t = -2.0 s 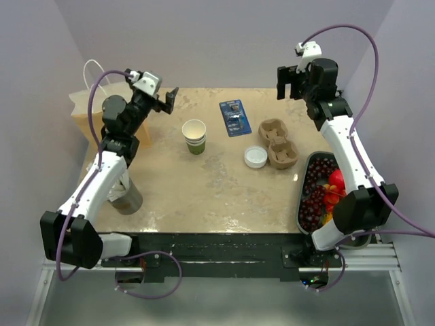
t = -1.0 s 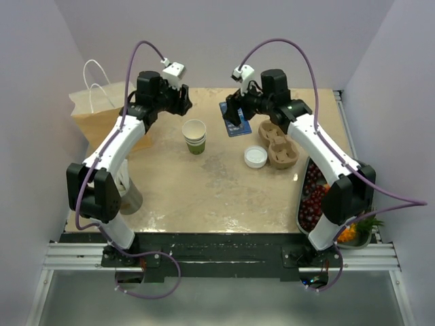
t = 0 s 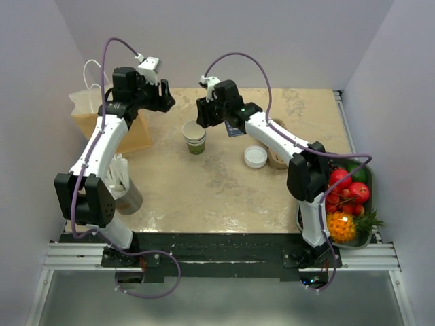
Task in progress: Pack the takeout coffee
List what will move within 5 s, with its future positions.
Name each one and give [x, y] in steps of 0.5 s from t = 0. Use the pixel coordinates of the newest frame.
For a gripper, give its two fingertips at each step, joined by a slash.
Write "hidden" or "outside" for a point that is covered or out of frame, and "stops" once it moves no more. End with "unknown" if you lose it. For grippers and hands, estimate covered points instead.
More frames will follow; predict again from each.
green paper cup: [194, 134] [194, 134] [194, 134] [193, 134] [191, 129] [187, 122] [201, 129] [215, 149] [221, 165] [223, 170] [223, 166]
robot's left gripper: [161, 98]/[174, 101] [159, 99]/[174, 102] [159, 101]/[174, 104] [159, 101]/[174, 105] [160, 101]/[174, 105] [160, 96]/[175, 100] [157, 80]/[173, 86] [162, 88]/[176, 95] [167, 92]/[181, 100] [170, 98]/[183, 106] [170, 96]/[183, 104]
robot's right gripper: [198, 122]/[206, 118] [198, 124]/[204, 121] [198, 125]/[203, 123] [201, 122]/[201, 122] [198, 118]/[198, 118] [193, 108]/[193, 108] [201, 99]/[201, 99] [217, 132]/[217, 132] [223, 154]/[223, 154] [224, 155]/[224, 155] [221, 154]/[222, 152]

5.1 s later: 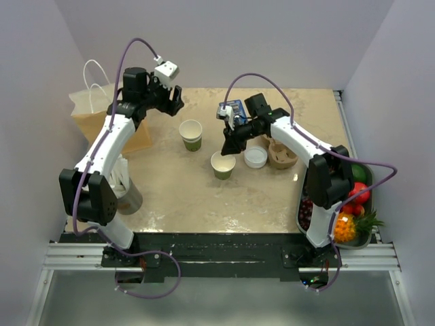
robot's left gripper: [170, 95]/[183, 104] [172, 90]/[185, 100] [188, 103]/[198, 117] [187, 111]/[198, 122] stops
robot's right gripper: [221, 154]/[222, 151] [221, 137]/[223, 132] [245, 128]/[247, 123] [252, 151]/[255, 146] [246, 152]/[248, 150] [240, 154]/[242, 152] [243, 155]/[246, 152] stops

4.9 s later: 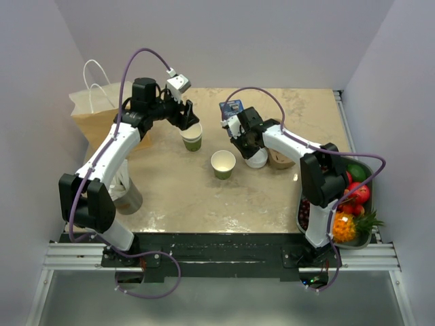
white cup lid: [256, 156] [255, 154] [253, 152] [252, 152] [252, 152] [252, 152] [252, 152] [252, 152] [248, 150] [236, 148] [233, 148]
robot's left gripper: [187, 109]/[199, 119] [187, 109]/[199, 119] [187, 108]/[198, 119] [187, 109]/[199, 119] [187, 111]/[198, 121] [187, 111]/[198, 121] [187, 111]/[198, 121] [187, 111]/[198, 121] [186, 110]/[198, 121] [192, 118]/[201, 133] [192, 121]/[200, 138]
robot's right gripper: [244, 157]/[246, 155] [245, 157]/[246, 156] [244, 153]/[244, 153] [242, 151]/[245, 147] [242, 159]/[246, 155] [243, 160]/[245, 156] [243, 158]/[244, 156] [244, 157]/[244, 157] [242, 146]/[242, 146] [241, 128]/[241, 128] [245, 138]/[245, 133]

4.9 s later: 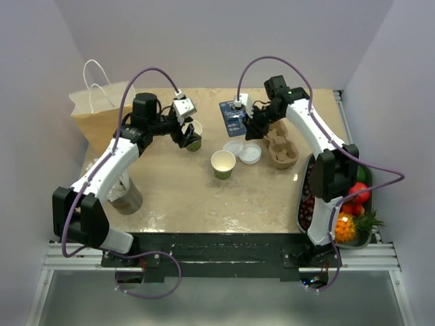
white cup lid: [233, 148] [233, 148] [233, 148] [233, 148] [232, 147] [230, 138] [228, 129] [220, 139] [219, 150] [221, 154] [223, 155]
robot's left gripper: [193, 120]/[201, 137] [190, 124]/[198, 140] [188, 125]/[197, 141] [188, 124]/[197, 139] [188, 124]/[197, 139] [188, 123]/[198, 138] [188, 123]/[198, 139] [190, 118]/[200, 136] [204, 128]/[212, 148] [209, 131]/[217, 154] [214, 132]/[221, 155]
robot's right gripper: [245, 139]/[246, 135] [240, 154]/[238, 149] [242, 155]/[239, 151] [243, 158]/[240, 155] [239, 156]/[239, 156] [235, 146]/[235, 145] [235, 132]/[235, 131] [224, 139]/[224, 139] [224, 149]/[224, 149] stops

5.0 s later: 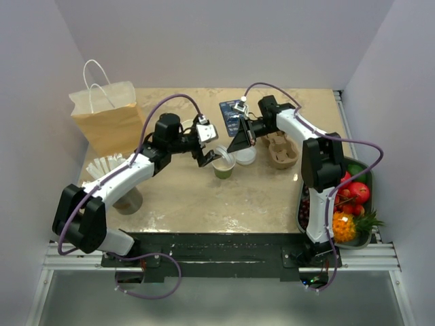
robot's left gripper: [214, 132]/[221, 155] [218, 135]/[225, 158] [220, 138]/[225, 161] [221, 143]/[226, 165] [222, 146]/[226, 168] [221, 148]/[225, 169] [216, 141]/[222, 165] [212, 154]/[212, 178] [212, 155]/[211, 179] stops
robot's right gripper: [227, 151]/[227, 151] [229, 152]/[229, 152] [231, 152]/[231, 152] [231, 152]/[232, 152] [231, 154]/[231, 154] [230, 148]/[231, 148] [234, 141]/[235, 140] [228, 146]/[229, 145] [224, 146]/[226, 145] [223, 149]/[224, 147] [221, 149]/[222, 147]

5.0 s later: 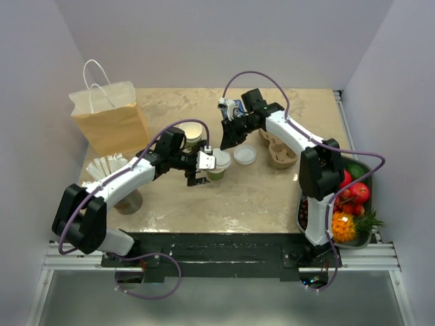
green paper cup: [215, 166] [215, 166] [215, 166] [215, 166] [214, 168] [211, 169] [209, 170] stops
white cup lid: [220, 158] [220, 158] [220, 158] [220, 158] [216, 161] [213, 162] [211, 163] [210, 164] stops
robot's left gripper: [212, 157]/[210, 181] [212, 157]/[210, 181] [212, 157]/[210, 181] [212, 158]/[210, 181] [211, 159]/[210, 182] [208, 160]/[208, 184] [206, 160]/[206, 183] [205, 164]/[204, 187] [203, 167]/[202, 189] [203, 167]/[202, 189] [198, 162]/[201, 185]
robot's right gripper: [221, 149]/[222, 147] [226, 144]/[227, 143] [229, 147]/[231, 145] [227, 152]/[229, 151] [224, 156]/[225, 155] [222, 157]/[224, 156] [220, 158]/[221, 156] [217, 157]/[219, 155] [216, 158]/[218, 156] [212, 161]/[217, 154] [212, 163]/[218, 154]

